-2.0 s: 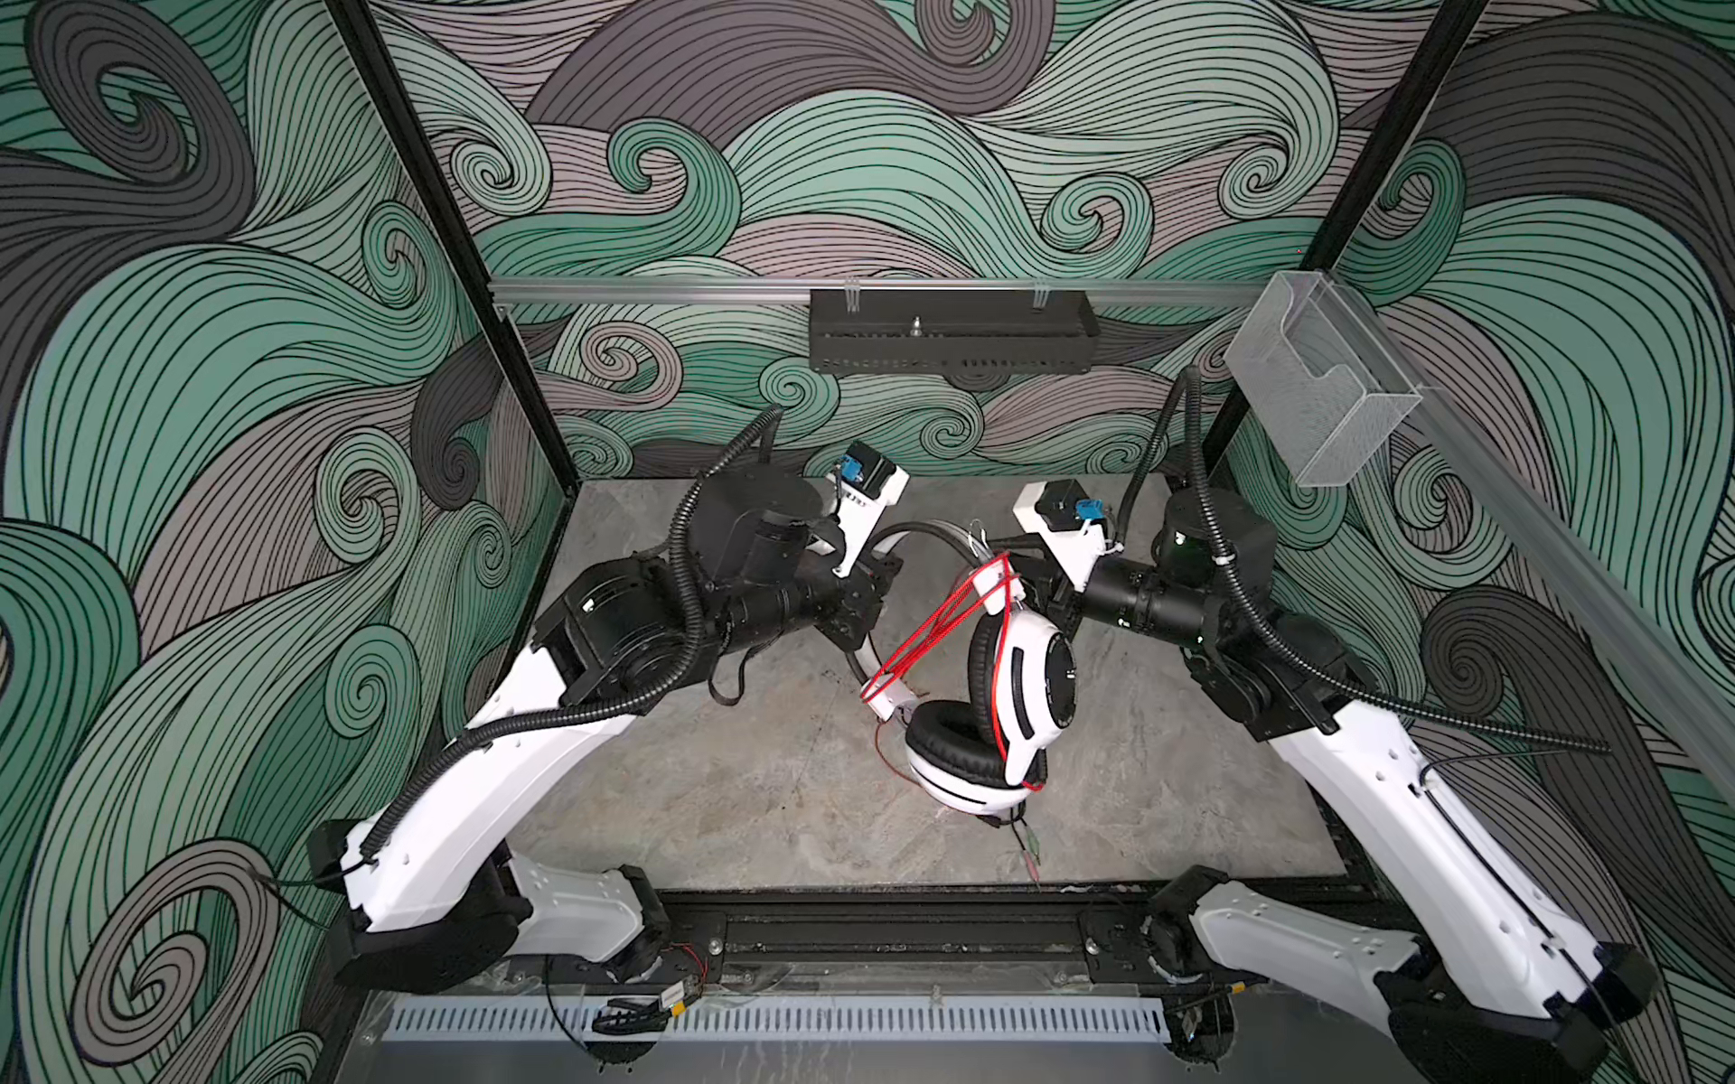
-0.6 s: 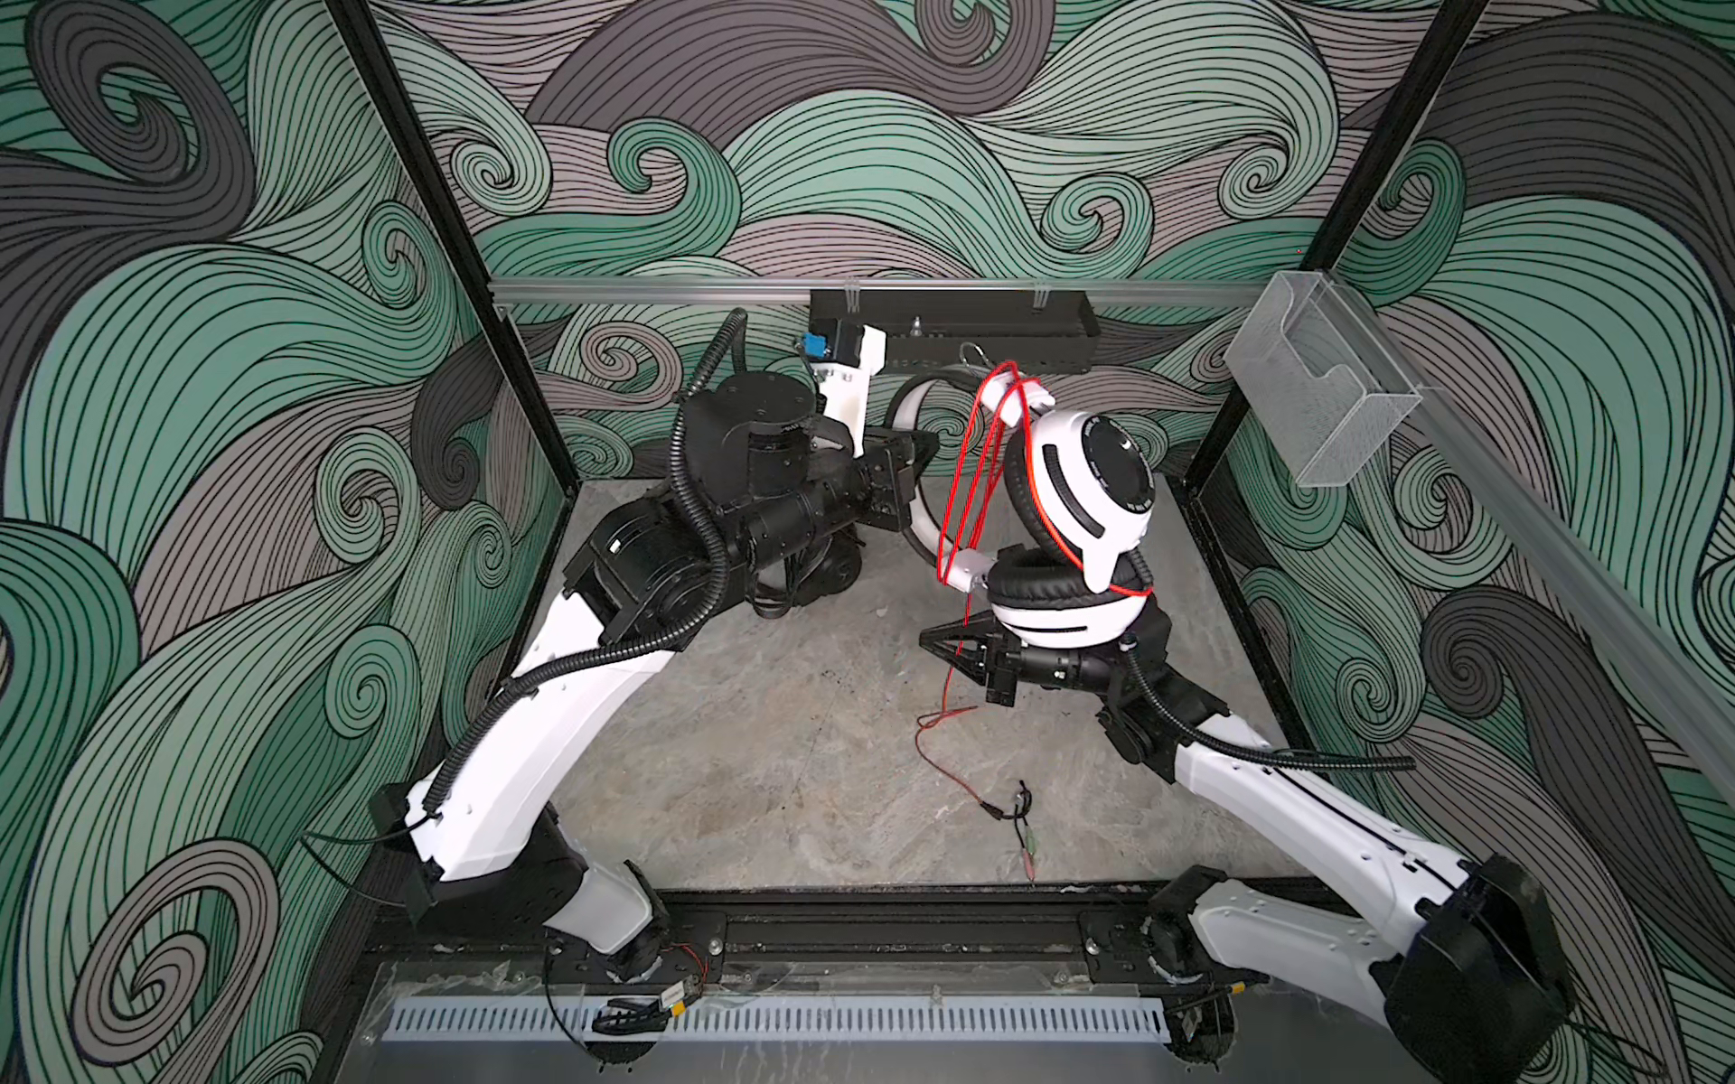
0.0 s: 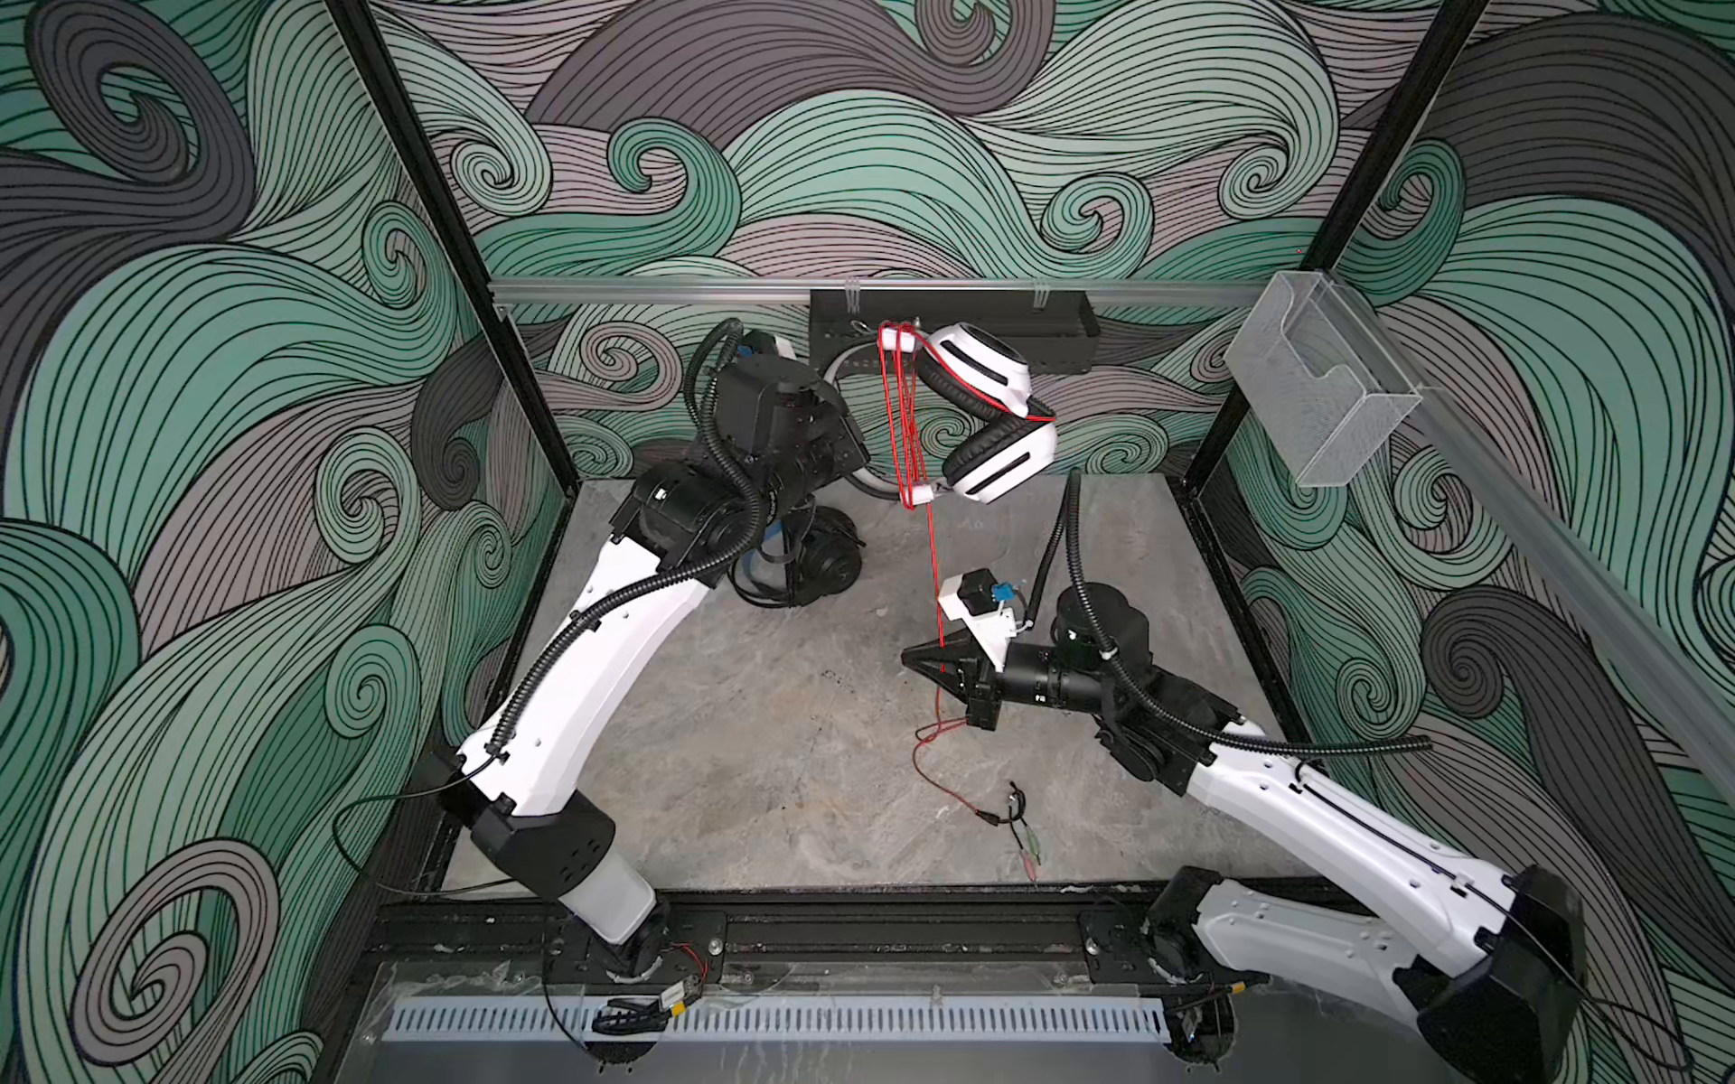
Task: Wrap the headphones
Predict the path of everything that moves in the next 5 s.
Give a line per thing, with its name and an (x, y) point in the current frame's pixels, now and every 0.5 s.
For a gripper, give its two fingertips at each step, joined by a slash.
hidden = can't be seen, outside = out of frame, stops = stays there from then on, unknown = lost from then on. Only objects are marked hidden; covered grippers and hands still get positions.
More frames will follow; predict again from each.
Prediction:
white headphones with red cable: (946, 420) (927, 469) (916, 602) (916, 641) (916, 680) (914, 706) (891, 690) (893, 691) (897, 694) (903, 696) (922, 690)
robot's left gripper: (846, 424)/(848, 423) (821, 472)/(825, 471) (824, 546)/(827, 546) (828, 555)/(831, 556) (850, 594)/(852, 596) (843, 617)/(845, 619) (811, 600)/(814, 602) (778, 577)/(780, 579) (793, 595)/(796, 597) (832, 618)/(835, 620) (848, 597)/(851, 599)
robot's right gripper: (902, 660)/(902, 659) (893, 662)/(894, 661) (903, 663)/(904, 661) (944, 638)/(945, 637) (923, 667)/(923, 665) (938, 631)/(938, 624) (956, 613)/(956, 608) (973, 637)/(974, 635) (977, 616)/(978, 611) (981, 580)/(984, 573) (979, 575)/(991, 558)

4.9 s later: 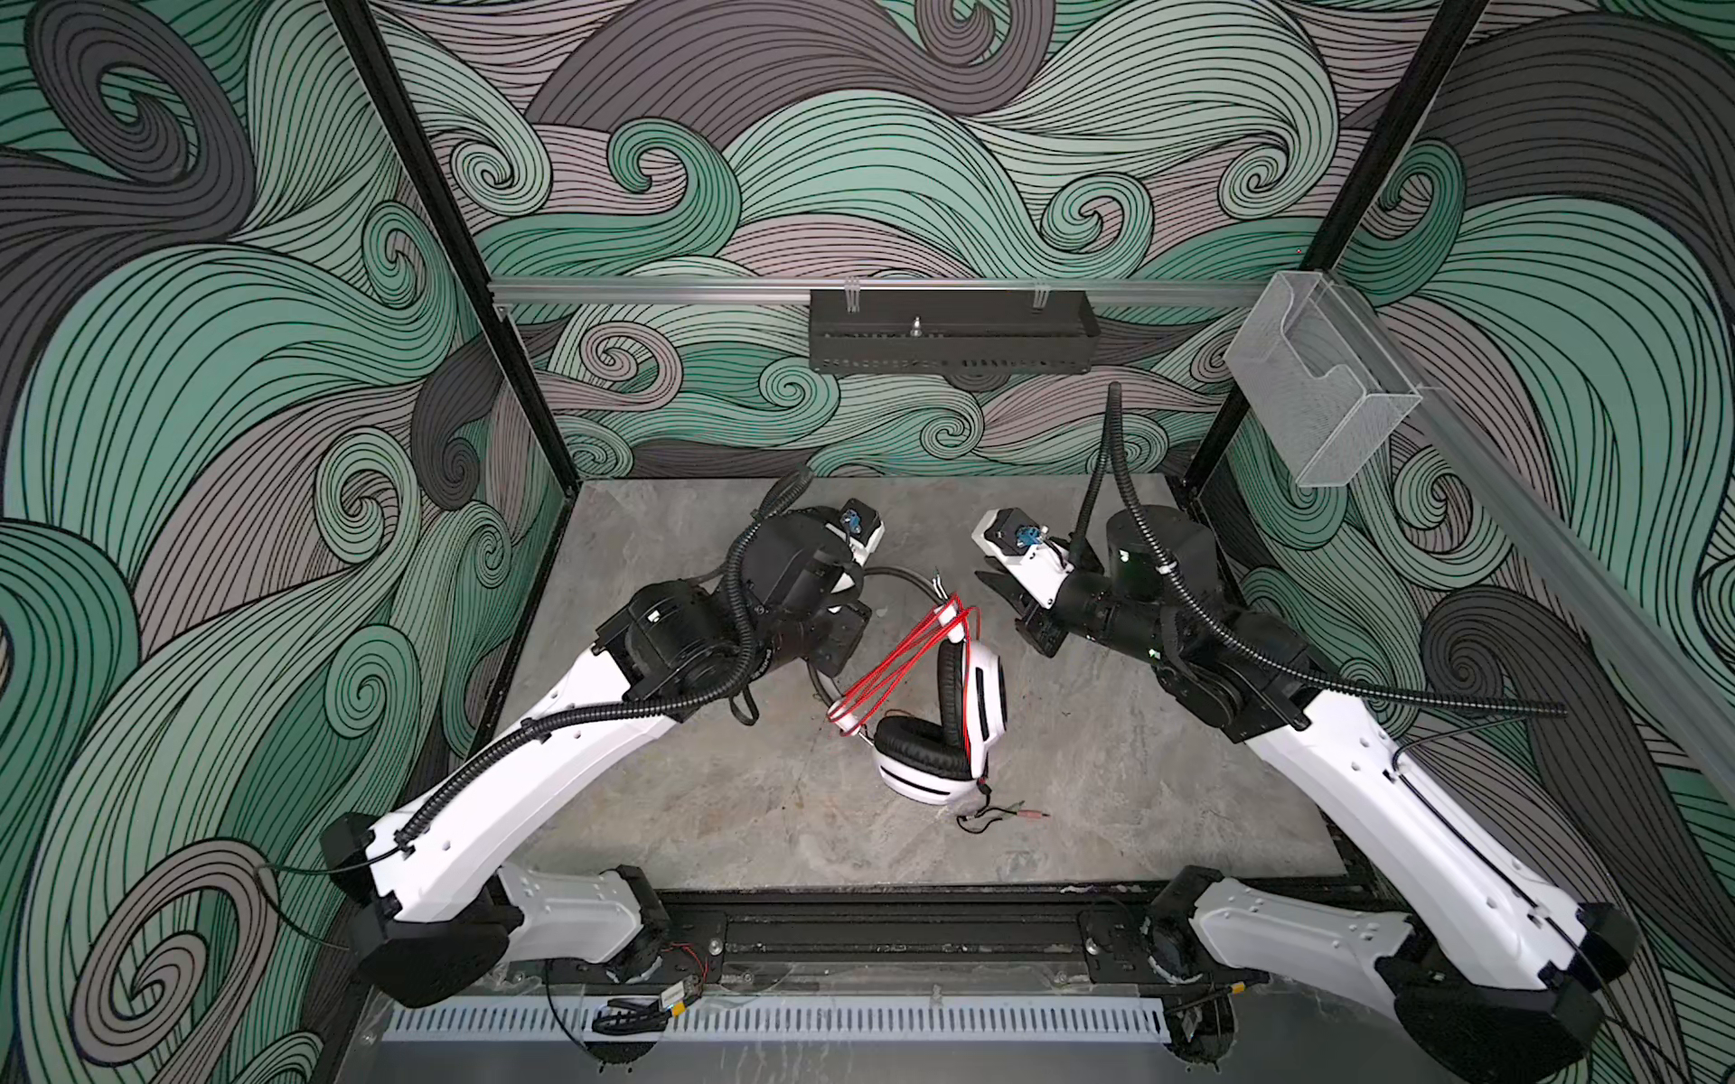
white headphones with red cable: (919, 694) (941, 669) (965, 637) (985, 592) (953, 509) (933, 476) (924, 473) (915, 483) (924, 539) (919, 605) (918, 657)
robot's left gripper: (848, 602)/(850, 604) (859, 578)/(863, 579) (877, 554)/(880, 556) (892, 522)/(895, 523) (855, 480)/(859, 480) (822, 468)/(825, 467) (830, 504)/(833, 502) (828, 505)/(830, 502) (826, 522)/(829, 522) (821, 529)/(824, 531) (864, 562)/(866, 565)
robot's right gripper: (978, 574)/(986, 561) (1022, 616)/(1053, 574) (959, 642)/(978, 604) (940, 638)/(945, 628) (940, 683)/(941, 682) (916, 723)/(916, 721) (913, 727)/(914, 725) (919, 719)/(920, 718) (916, 708)/(917, 706) (964, 676)/(964, 675) (998, 636)/(999, 634)

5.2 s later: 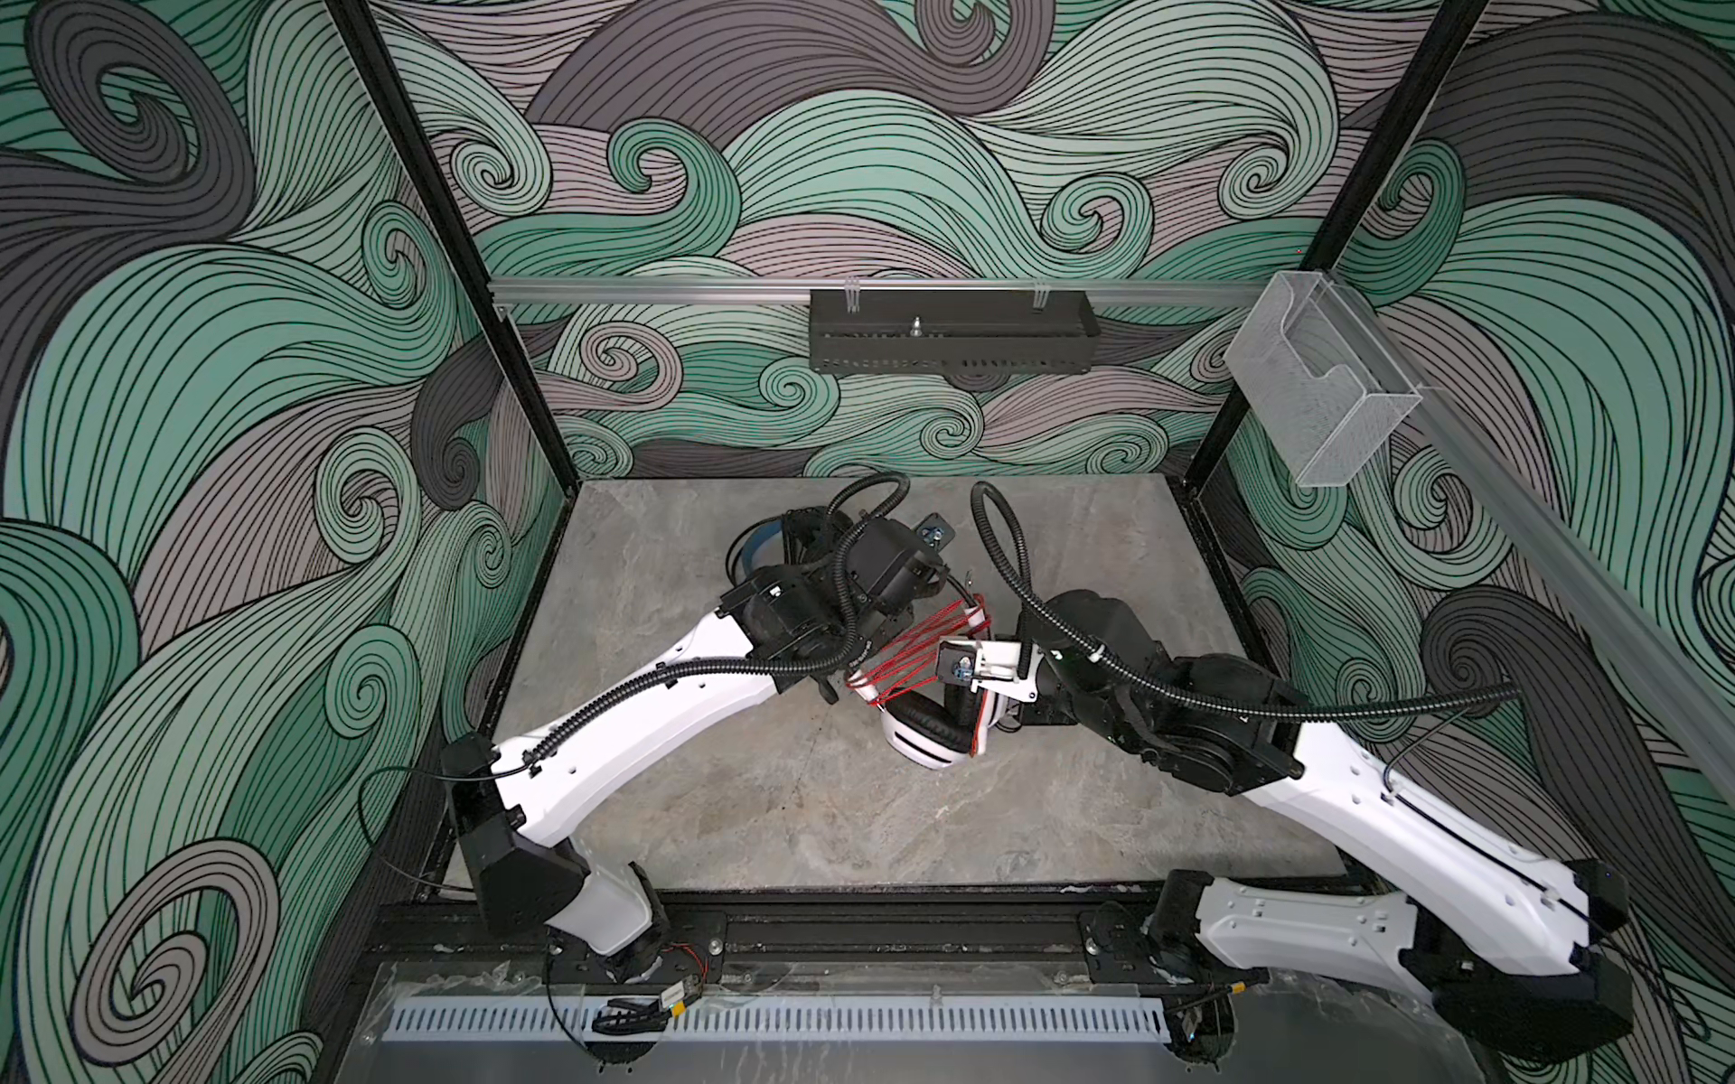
white headphones with red cable: (919, 675) (919, 704) (919, 733) (919, 761) (926, 757) (935, 747) (943, 730) (943, 696) (934, 659) (930, 617) (944, 594)
robot's left gripper: (864, 578)/(866, 580) (861, 609)/(863, 612) (854, 657)/(856, 660) (871, 660)/(874, 663) (877, 654)/(879, 656) (851, 648)/(854, 650) (884, 634)/(887, 636) (877, 611)/(880, 612) (849, 589)/(851, 589) (859, 567)/(862, 568) (869, 526)/(872, 527)
robot's right gripper: (1002, 638)/(1002, 637) (988, 642)/(989, 641) (991, 650)/(995, 634) (1018, 690)/(1044, 641) (978, 763)/(995, 709) (926, 750)/(938, 703) (924, 748)/(935, 711) (926, 733)/(930, 718) (934, 719)/(935, 717) (936, 715)/(940, 704) (920, 706)/(934, 660)

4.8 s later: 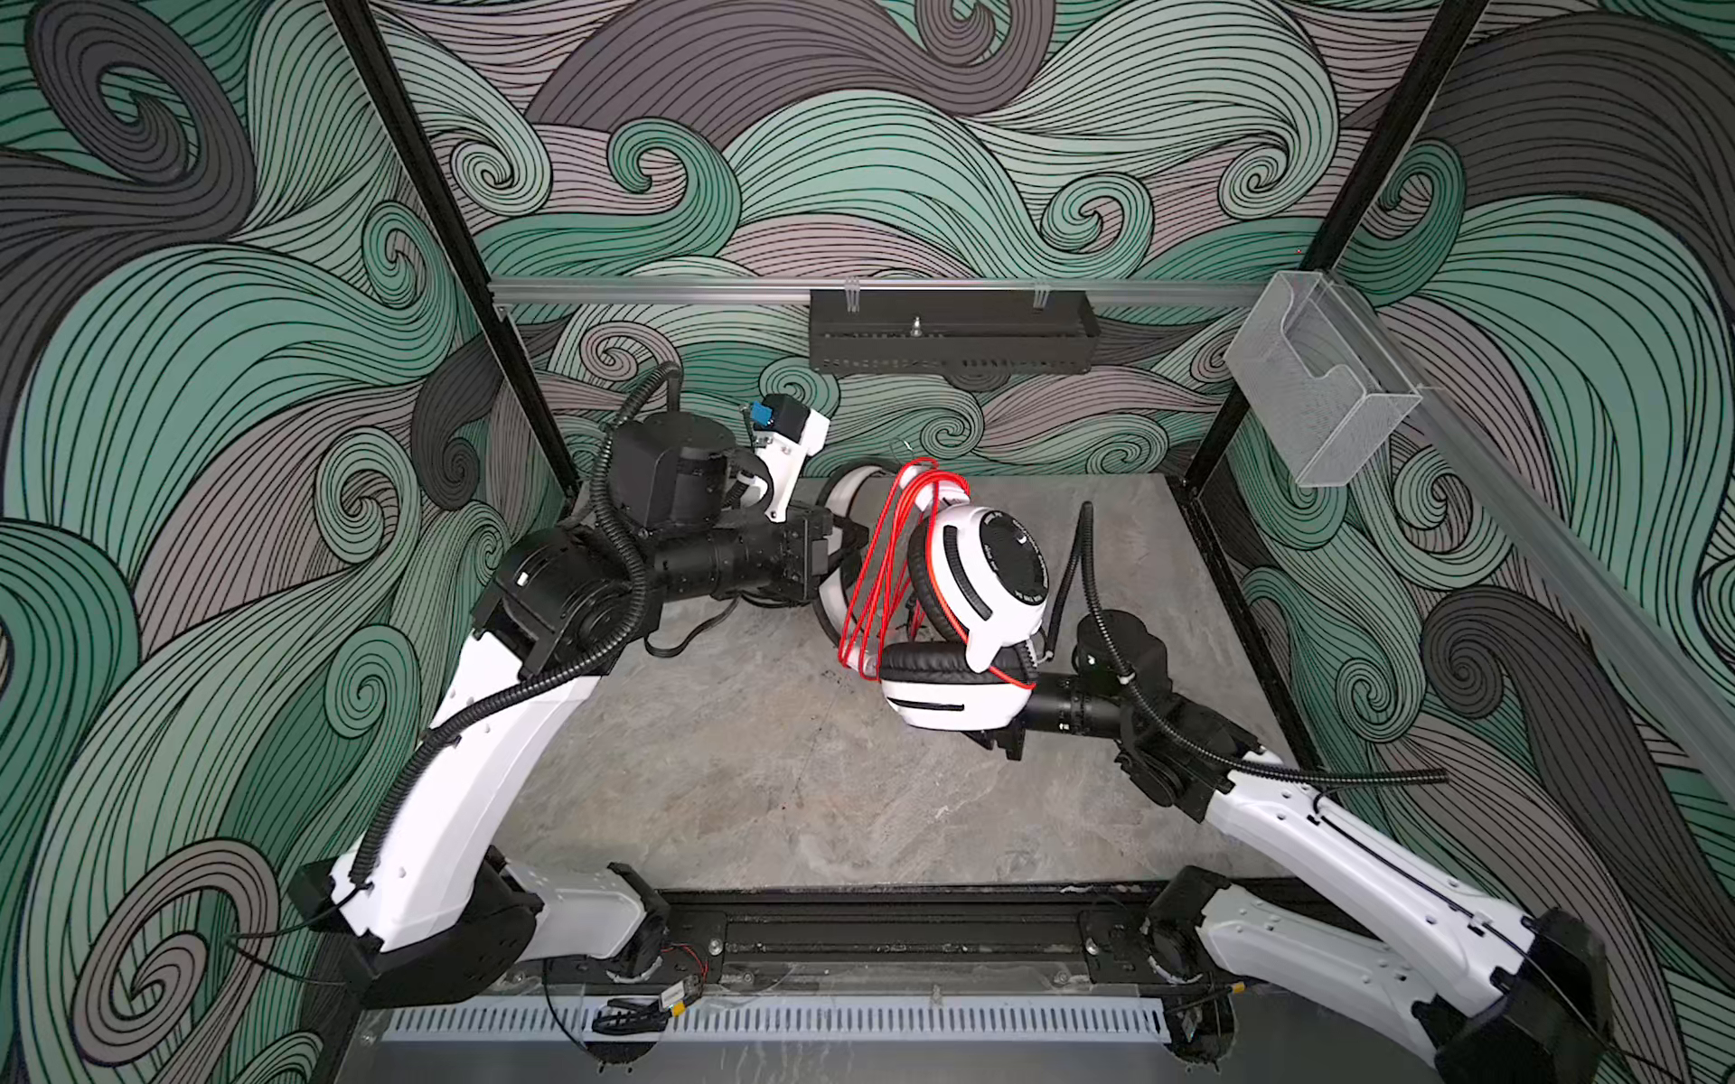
white headphones with red cable: (938, 599) (954, 585) (961, 579) (966, 573) (968, 566) (971, 563) (972, 554) (964, 513) (938, 432) (926, 432) (916, 526)
robot's left gripper: (864, 535)/(866, 536) (884, 528)/(887, 529) (896, 527)/(899, 527) (904, 521)/(907, 521) (907, 516)/(910, 517) (909, 515)/(911, 515) (912, 514)/(915, 515) (893, 490)/(895, 490) (845, 435)/(848, 433) (823, 451)/(826, 450) (810, 501)/(813, 501)
robot's right gripper: (921, 704)/(929, 678) (936, 695)/(953, 645) (933, 686)/(948, 641) (936, 674)/(951, 631) (929, 662)/(940, 623) (930, 655)/(938, 628) (931, 643)/(934, 631) (940, 645)/(942, 641) (939, 661)/(942, 657) (912, 682)/(914, 678) (913, 676)/(915, 670)

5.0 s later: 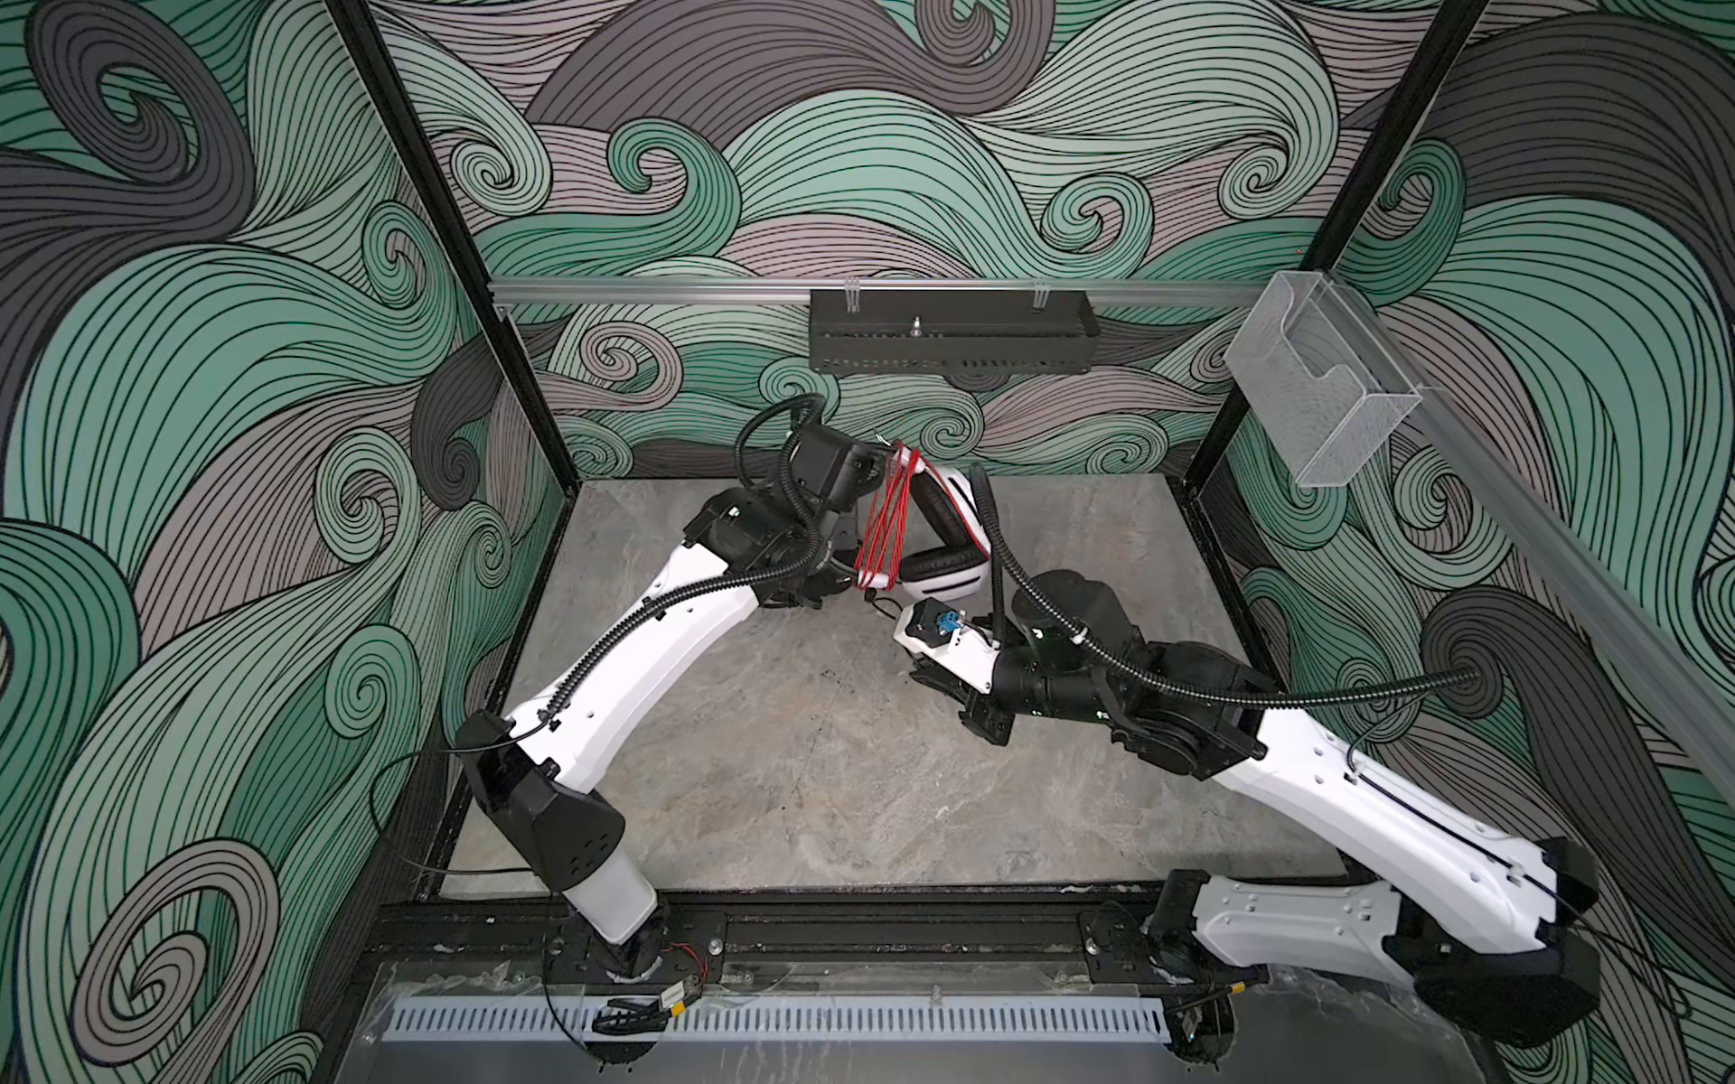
white headphones with red cable: (916, 526) (905, 631) (916, 656) (930, 669) (930, 680) (932, 693) (935, 705) (938, 686) (941, 674) (941, 670) (945, 657)
robot's left gripper: (810, 501)/(813, 501) (826, 580)/(829, 581) (838, 609)/(841, 610) (849, 623)/(852, 625) (853, 633)/(855, 634) (858, 648)/(860, 649) (867, 670)/(870, 672) (866, 667)/(869, 668) (870, 654)/(872, 654) (870, 653)/(872, 653) (875, 639)/(878, 640)
robot's right gripper: (913, 676)/(915, 670) (926, 666)/(927, 661) (945, 648)/(947, 643) (965, 640)/(967, 635) (965, 641)/(967, 637) (971, 660)/(973, 656) (966, 679)/(969, 676) (956, 647)/(965, 640) (956, 635)/(977, 621) (956, 630)/(993, 606) (966, 613)/(1011, 585)

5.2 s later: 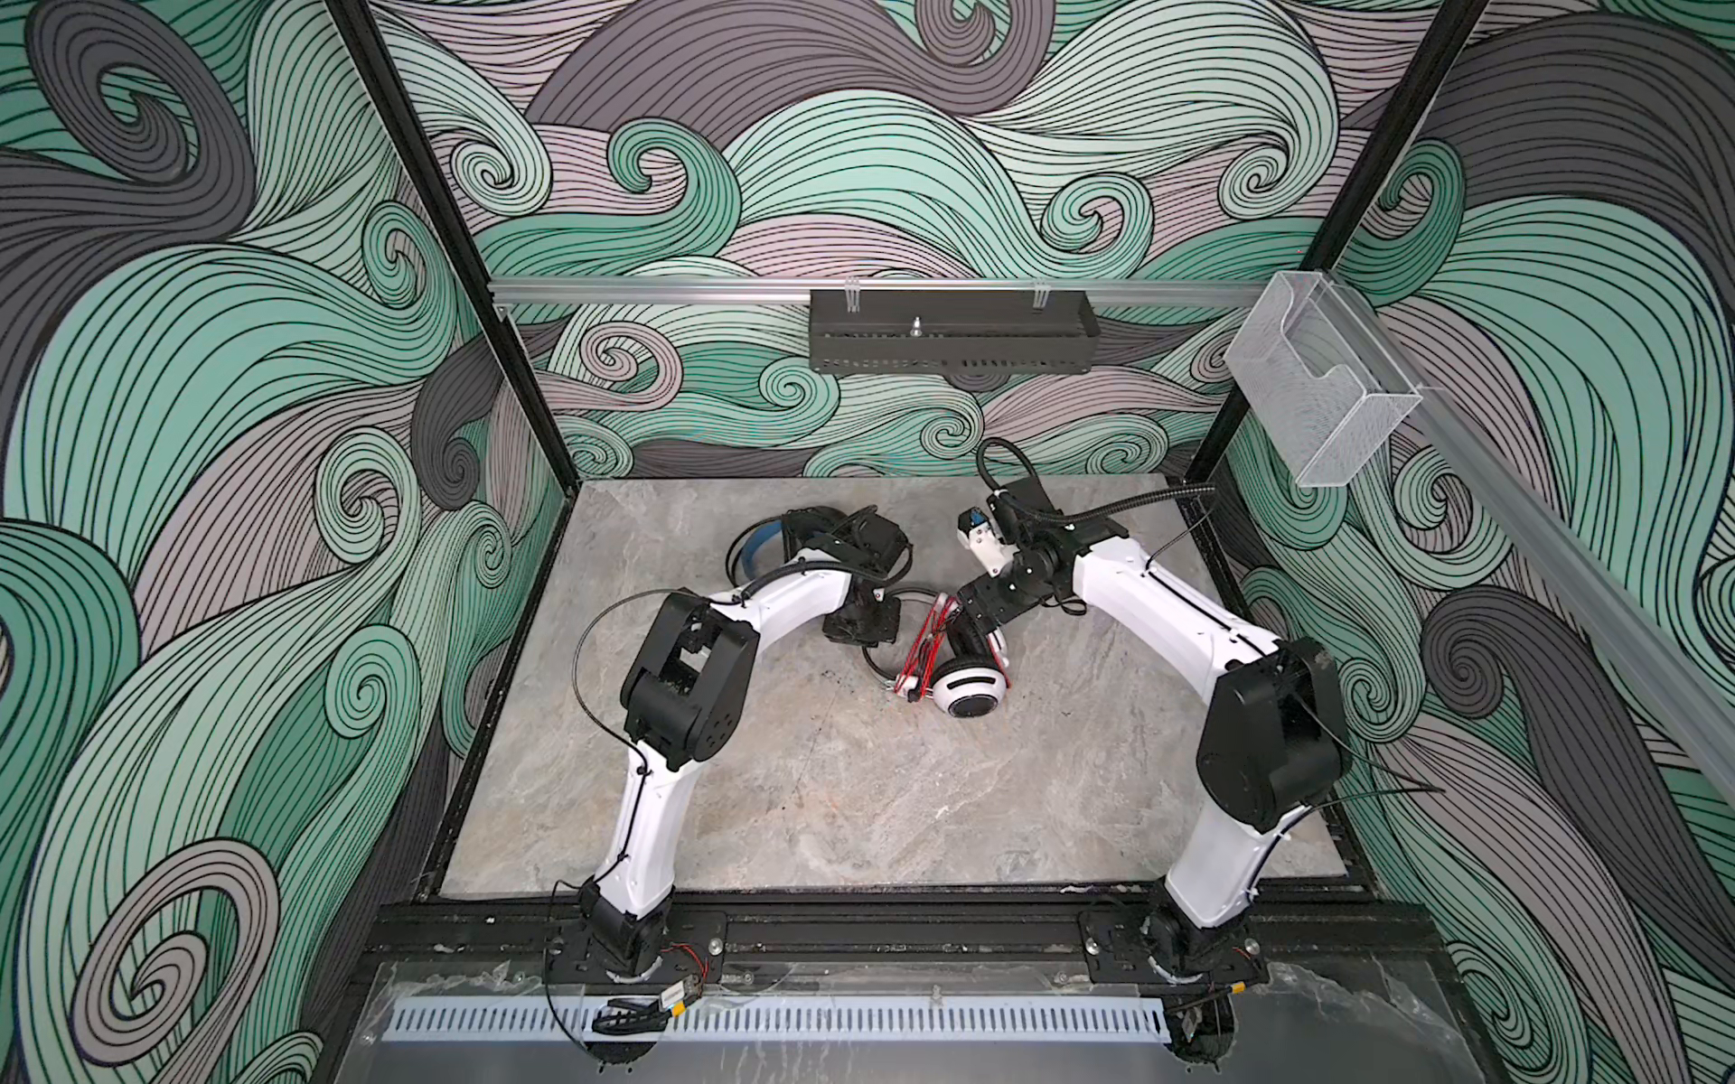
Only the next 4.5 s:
robot's left gripper: (874, 642)/(876, 642) (874, 647)/(876, 647) (874, 651)/(876, 651) (880, 643)/(882, 643) (890, 637)/(900, 637) (881, 629)/(916, 627) (884, 623)/(948, 626) (683, 658)/(758, 659) (614, 645)/(684, 635) (622, 646)/(688, 636)
robot's right gripper: (971, 615)/(1017, 588) (972, 622)/(1018, 595) (976, 617)/(1025, 599) (989, 592)/(1044, 572) (1012, 574)/(1076, 553) (1015, 574)/(1079, 553) (1034, 597)/(1101, 577) (1080, 661)/(1152, 662) (1071, 640)/(1137, 641) (1075, 631)/(1139, 632)

